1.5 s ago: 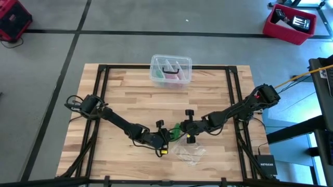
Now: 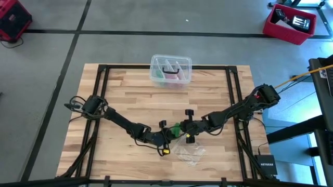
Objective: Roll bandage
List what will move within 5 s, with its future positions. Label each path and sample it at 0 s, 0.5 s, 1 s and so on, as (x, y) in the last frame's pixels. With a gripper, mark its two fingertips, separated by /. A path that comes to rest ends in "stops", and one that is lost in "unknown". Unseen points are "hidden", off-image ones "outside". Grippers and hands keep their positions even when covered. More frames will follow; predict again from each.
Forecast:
green bandage: (176, 130) (174, 130) (173, 130) (170, 131) (173, 136) stops
robot's left gripper: (177, 136)/(177, 137) (167, 133)/(167, 133) (167, 128)/(167, 128) (164, 130)/(164, 130) (158, 133)/(158, 133) (154, 131)/(155, 132) (162, 136)/(163, 141) (163, 129)/(165, 134) (163, 130)/(165, 135) (166, 127)/(167, 131) (169, 126)/(170, 130)
robot's right gripper: (179, 126)/(179, 126) (179, 126)/(179, 126) (178, 125)/(178, 125) (175, 124)/(175, 124) (176, 132)/(176, 132) stops

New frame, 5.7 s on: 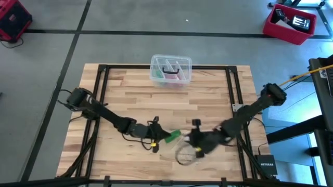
green bandage: (173, 136) (172, 142) (171, 147) (171, 150) (169, 149) (169, 149) (165, 150) (165, 146) (166, 140) (168, 137) (167, 135)
robot's left gripper: (172, 136)/(172, 136) (169, 149)/(169, 149) (169, 145)/(169, 145) (169, 145)/(169, 145) (169, 145)/(169, 145) (169, 145)/(169, 145) (169, 145)/(169, 145) (165, 155)/(165, 155) (166, 162)/(166, 162) (165, 145)/(165, 145) (164, 146)/(164, 146)
robot's right gripper: (184, 140)/(183, 135) (186, 151)/(186, 145) (183, 162)/(183, 154) (182, 160)/(182, 152) (180, 154)/(181, 147) (178, 152)/(178, 145) (174, 150)/(174, 146) (174, 136)/(174, 136) (176, 127)/(176, 127) (175, 129)/(175, 129) (178, 135)/(178, 133)

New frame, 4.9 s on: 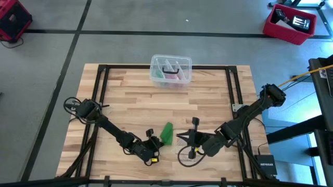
green bandage: (167, 134) (166, 140) (164, 143) (163, 145) (162, 146) (160, 147) (159, 146) (161, 145) (165, 145) (168, 148) (169, 143)
robot's left gripper: (164, 144)/(164, 144) (163, 152)/(163, 152) (160, 156)/(160, 156) (160, 156)/(160, 156) (161, 154)/(161, 154) (161, 154)/(161, 154) (161, 154)/(161, 154) (162, 151)/(162, 151) (161, 143)/(161, 143) (160, 124)/(160, 124) (162, 126)/(162, 126)
robot's right gripper: (177, 135)/(177, 135) (176, 131)/(176, 126) (177, 136)/(177, 131) (175, 141)/(174, 137) (170, 139)/(170, 135) (165, 144)/(164, 140) (162, 138)/(162, 138) (164, 137)/(164, 137) (173, 140)/(173, 140) (184, 159)/(184, 159) (181, 149)/(181, 148)

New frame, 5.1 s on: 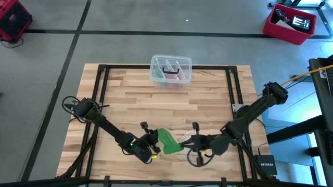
green bandage: (169, 142) (171, 148) (174, 151) (171, 148) (172, 147) (171, 145) stops
robot's left gripper: (162, 128)/(162, 128) (163, 138)/(164, 145) (160, 139)/(161, 146) (160, 143)/(162, 150) (163, 141)/(164, 149) (163, 142)/(164, 149) (165, 139)/(166, 146) (166, 144)/(166, 145) (162, 144)/(162, 144) (163, 142)/(163, 143) (162, 145)/(163, 146)
robot's right gripper: (180, 146)/(180, 146) (182, 148)/(182, 147) (183, 148)/(183, 147) (180, 144)/(180, 143) (180, 142)/(180, 142) (180, 140)/(180, 139) (177, 142)/(177, 141) (178, 145)/(178, 143) (186, 146)/(185, 144) (176, 150)/(174, 141) (172, 141)/(172, 134)

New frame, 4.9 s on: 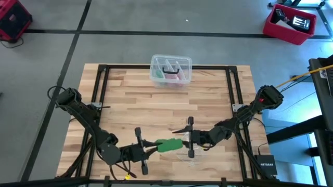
green bandage: (169, 145) (170, 145) (168, 158) (168, 158) (171, 150) (171, 148) (171, 151) (171, 156) (171, 156) (173, 149) (173, 148)
robot's left gripper: (163, 144)/(163, 145) (164, 145)/(164, 146) (156, 175)/(156, 176) (159, 169)/(159, 170) (163, 151)/(163, 152) (163, 149)/(163, 150) (163, 150)/(163, 151) (163, 157)/(163, 158) (164, 155)/(164, 156) (165, 148)/(165, 150) (166, 148)/(166, 149)
robot's right gripper: (172, 141)/(172, 134) (168, 142)/(168, 137) (174, 128)/(174, 128) (174, 128)/(174, 128) (173, 142)/(173, 137) (181, 147)/(181, 138) (182, 149)/(182, 140) (185, 154)/(183, 145) (185, 153)/(184, 144) (189, 154)/(189, 144) (181, 152)/(182, 143)

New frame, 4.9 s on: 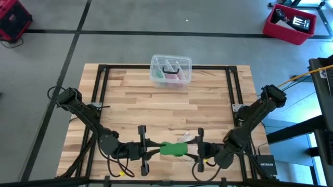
green bandage: (173, 149) (174, 144) (175, 139) (177, 133) (178, 136) (177, 142) (176, 147) (178, 142) (178, 141) (178, 139) (178, 136)
robot's left gripper: (166, 148)/(166, 149) (166, 143)/(166, 144) (170, 134)/(170, 135) (170, 135)/(170, 136) (170, 135)/(170, 136) (169, 142)/(169, 143) (167, 143)/(167, 145) (170, 140)/(170, 141) (170, 140)/(170, 141) (170, 138)/(170, 139) (170, 132)/(170, 133)
robot's right gripper: (182, 152)/(182, 143) (191, 159)/(191, 149) (172, 152)/(173, 144) (168, 136)/(170, 129) (175, 151)/(177, 143) (176, 149)/(178, 141) (175, 151)/(174, 141) (172, 144)/(173, 135) (175, 143)/(176, 136) (173, 140)/(173, 139) (169, 142)/(170, 141)

